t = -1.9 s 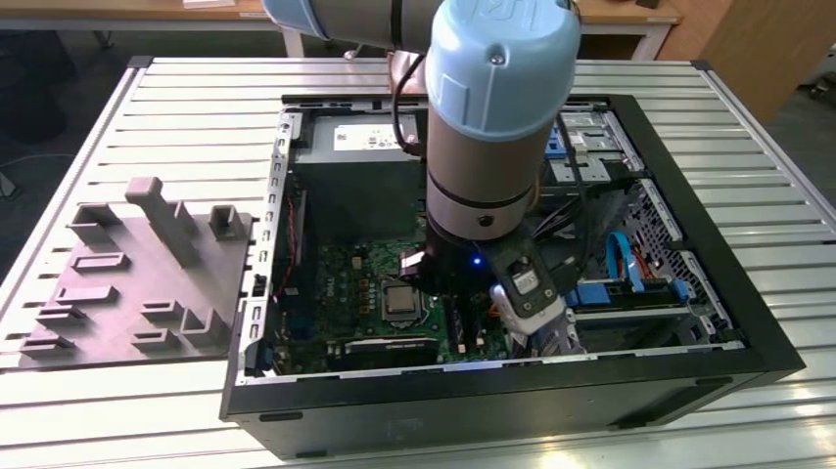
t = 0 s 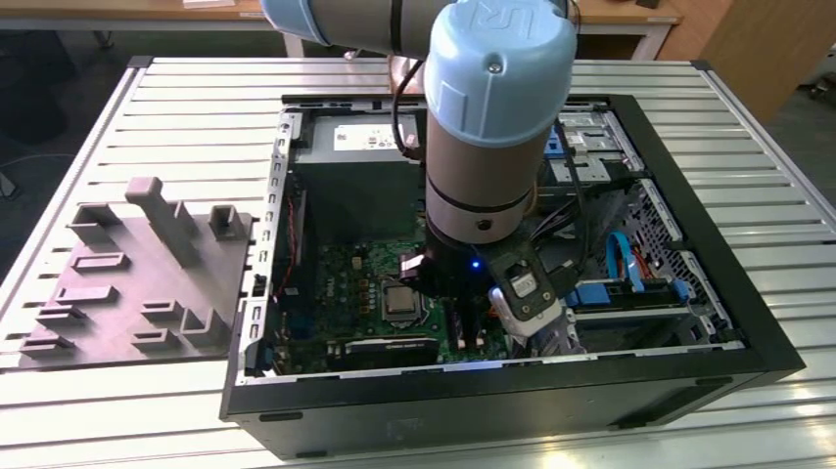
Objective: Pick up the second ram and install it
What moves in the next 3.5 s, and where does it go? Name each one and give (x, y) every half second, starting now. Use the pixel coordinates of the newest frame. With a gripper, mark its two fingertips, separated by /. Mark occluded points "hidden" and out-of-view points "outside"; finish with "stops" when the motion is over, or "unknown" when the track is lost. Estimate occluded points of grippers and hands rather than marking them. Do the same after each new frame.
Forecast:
gripper: (458, 306)/(458, 306) (458, 306)/(458, 306) (459, 304)/(459, 304) (461, 297)/(461, 297) (462, 292)/(462, 292) (462, 292)/(462, 292) (460, 283)/(460, 283) (459, 276)/(459, 276)

